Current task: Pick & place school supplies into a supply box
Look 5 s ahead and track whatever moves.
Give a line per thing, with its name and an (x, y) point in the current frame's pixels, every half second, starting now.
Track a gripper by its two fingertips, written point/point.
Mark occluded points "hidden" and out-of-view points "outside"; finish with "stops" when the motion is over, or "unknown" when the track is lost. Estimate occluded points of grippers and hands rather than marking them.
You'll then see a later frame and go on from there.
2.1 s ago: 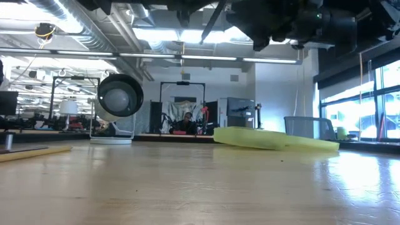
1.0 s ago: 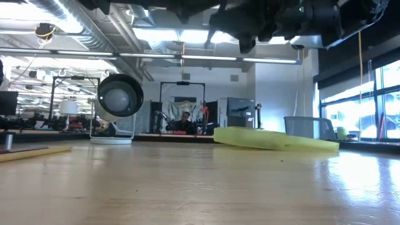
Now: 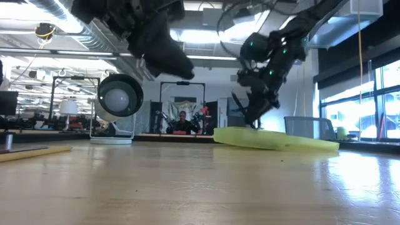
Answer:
black pen: (244, 111) (244, 123) hidden hidden hidden hidden hidden hidden hidden hidden hidden
black pen: hidden hidden hidden hidden hidden hidden hidden hidden hidden (264, 209) (279, 185)
robot's left gripper: (192, 78)/(191, 71) (186, 87)/(184, 81) (185, 83)/(180, 73) (124, 82)/(94, 63) (27, 99)/outside outside outside outside outside outside (186, 222)/(186, 224)
robot's right gripper: (247, 122)/(247, 122) (246, 134)/(249, 135) (244, 104)/(247, 106) (263, 63)/(258, 68) (278, 41)/(271, 50) (281, 40)/(274, 51) (281, 40)/(273, 51) (281, 40)/(273, 51) (295, 36)/(284, 49) (351, 122)/(326, 127) (346, 148)/(323, 146)

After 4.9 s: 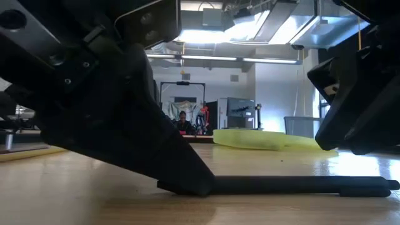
black pen: (279, 185) (281, 185) (283, 186) (284, 186) (283, 182) (279, 180) (283, 178) (270, 142) (257, 107) (252, 113) (248, 130)
robot's left gripper: (186, 221)/(186, 223) (185, 224)/outside outside (190, 222)/(191, 224) (199, 214)/(199, 216) (202, 176)/(202, 180) (197, 131)/(196, 130) (111, 106)/(106, 105) (84, 113)/(81, 110) (37, 140)/(33, 139) (31, 138)/(33, 139)
robot's right gripper: (345, 147)/(322, 144) (349, 154)/(326, 152) (356, 163)/(314, 158) (367, 209)/(327, 195) outside/(338, 214) (357, 224)/(349, 220) (356, 213)/(348, 210) (334, 166)/(331, 165) (273, 95)/(273, 95) (260, 112)/(261, 112) (256, 139)/(258, 139)

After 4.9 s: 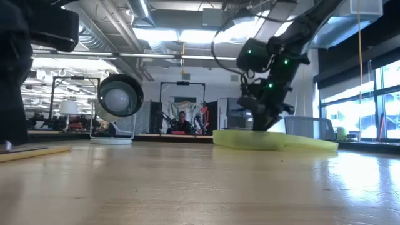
yellow pencil: (24, 154) (24, 154) (24, 154) (24, 154) (24, 154) (24, 154) (24, 154) (28, 155) (45, 156) (69, 158) (96, 160)
pink scissors: (9, 151) (9, 151) (9, 151) (9, 151) (9, 151) (9, 151) (9, 151) (9, 151) (12, 151) (20, 151) (26, 151)
robot's left gripper: (24, 142)/(24, 143) (42, 136)/(45, 137) (40, 142)/(47, 144) (53, 139)/(59, 142) (64, 134)/(78, 137) (60, 135)/(76, 137) (47, 151)/(62, 154) (45, 159)/(57, 161) (62, 164)/(65, 165) (90, 169)/(91, 170) (147, 163)/(147, 163)
robot's right gripper: (255, 135)/(256, 135) (255, 142)/(258, 141) (232, 123)/(240, 122) (229, 114)/(236, 113) (229, 103)/(234, 101) (226, 100)/(230, 99) (226, 100)/(230, 99) (234, 102)/(235, 100) (262, 107)/(257, 106) (273, 116)/(267, 119) (290, 112)/(279, 121)

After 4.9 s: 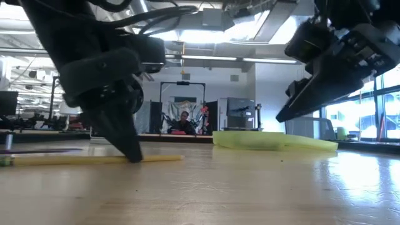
yellow pencil: (89, 160) (123, 159) (149, 154) (190, 136) (219, 119) (220, 116) (222, 118) (224, 121) (233, 114) (242, 94) (241, 117)
robot's left gripper: (137, 165)/(137, 165) (170, 159)/(170, 159) (191, 152)/(191, 152) (233, 124)/(233, 124) (250, 107)/(250, 107) (252, 104)/(253, 104) (253, 104)/(253, 103) (252, 105)/(254, 103) (220, 84)/(222, 79) (145, 81)/(148, 75) (89, 84)/(90, 77)
robot's right gripper: (290, 111)/(278, 119) (286, 108)/(274, 117) (288, 114)/(274, 119) (288, 105)/(272, 111) (282, 95)/(264, 102) (281, 98)/(270, 103) (281, 99)/(276, 101) (280, 100)/(279, 101) (279, 112)/(279, 112) (275, 80)/(275, 80) (265, 111)/(266, 111)

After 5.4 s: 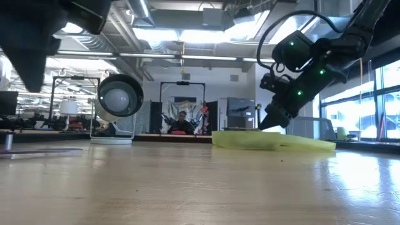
pink scissors: (26, 151) (26, 151) (26, 151) (26, 151) (65, 123) (114, 88) (179, 49) (206, 38) (209, 40) stops
robot's left gripper: (36, 92)/(35, 87) outside outside outside outside (92, 107)/(93, 106) (185, 53)/(185, 51) (207, 41)/(205, 37) (211, 57)/(208, 53) (209, 59)/(205, 55) (206, 58)/(203, 53)
robot's right gripper: (260, 127)/(260, 126) (260, 128)/(262, 126) (260, 128)/(262, 126) (259, 129)/(261, 127) (258, 127)/(260, 125) (247, 78)/(245, 82) (256, 33)/(244, 43) outside/(248, 4) outside outside outside

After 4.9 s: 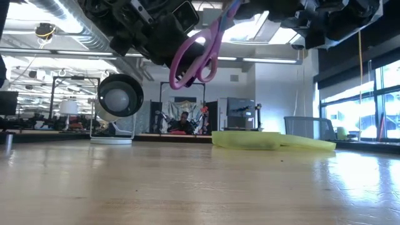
pink scissors: (209, 42) (211, 41) (222, 56) (233, 79) (240, 109) (242, 123) (242, 127) hidden hidden hidden hidden
robot's left gripper: (208, 60)/(204, 55) (207, 57)/(201, 49) (200, 69)/(192, 57) (196, 70)/(192, 62) (196, 76)/(192, 69) (196, 76)/(192, 69) (196, 76)/(192, 69) (195, 76)/(192, 69) (206, 87)/(207, 83) (208, 111)/(213, 108) (208, 120)/(213, 117)
robot's right gripper: outside outside outside (239, 46)/(239, 46) (234, 83)/(234, 83) (234, 104)/(234, 104) (235, 112)/(234, 108) (233, 111)/(231, 107) (245, 103)/(248, 104) (274, 108)/(282, 110) (292, 121)/(301, 122)

